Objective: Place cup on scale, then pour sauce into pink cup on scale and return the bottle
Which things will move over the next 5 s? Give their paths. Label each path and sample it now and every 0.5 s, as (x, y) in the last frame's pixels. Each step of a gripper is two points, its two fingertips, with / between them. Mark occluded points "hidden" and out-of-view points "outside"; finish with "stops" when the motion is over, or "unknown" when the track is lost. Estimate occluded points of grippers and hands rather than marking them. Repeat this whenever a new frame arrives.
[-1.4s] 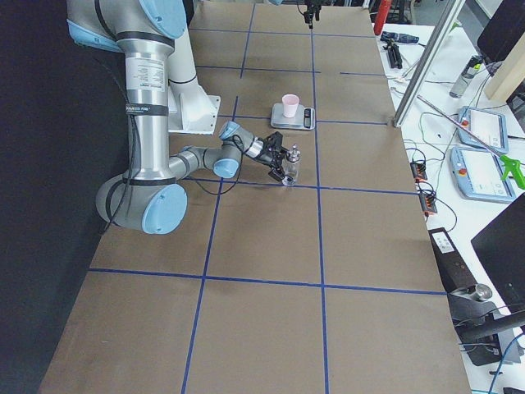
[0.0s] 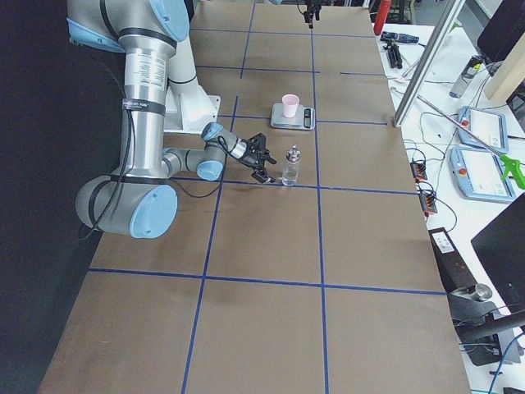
robot's left gripper: (317, 24)/(311, 32) (317, 24)/(311, 32) (317, 26)/(311, 33) (316, 25)/(311, 32) (314, 15)/(308, 21) (310, 3)/(307, 9) outside/(306, 5) outside/(306, 5) outside/(308, 3) outside outside
robot's right gripper: (275, 165)/(274, 181) (262, 169)/(262, 186) (261, 178)/(262, 195) (268, 194)/(271, 214) (278, 233)/(282, 258) (288, 240)/(289, 267) (305, 244)/(310, 271) (300, 256)/(307, 286) (298, 259)/(303, 289) stops

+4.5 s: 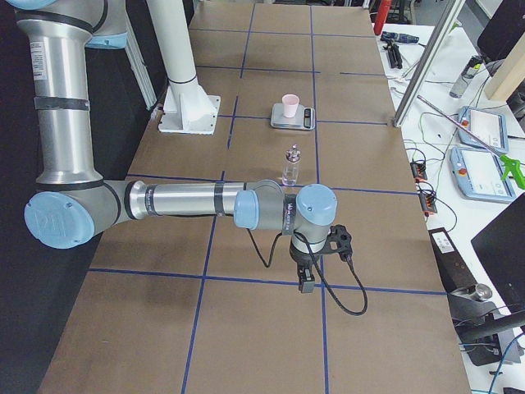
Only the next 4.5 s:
robot's right gripper: (297, 258)/(302, 288) (296, 258)/(301, 288) (294, 259)/(299, 288) (293, 259)/(298, 288) (295, 254)/(300, 283) (293, 251)/(299, 280) (287, 248)/(291, 277) stops

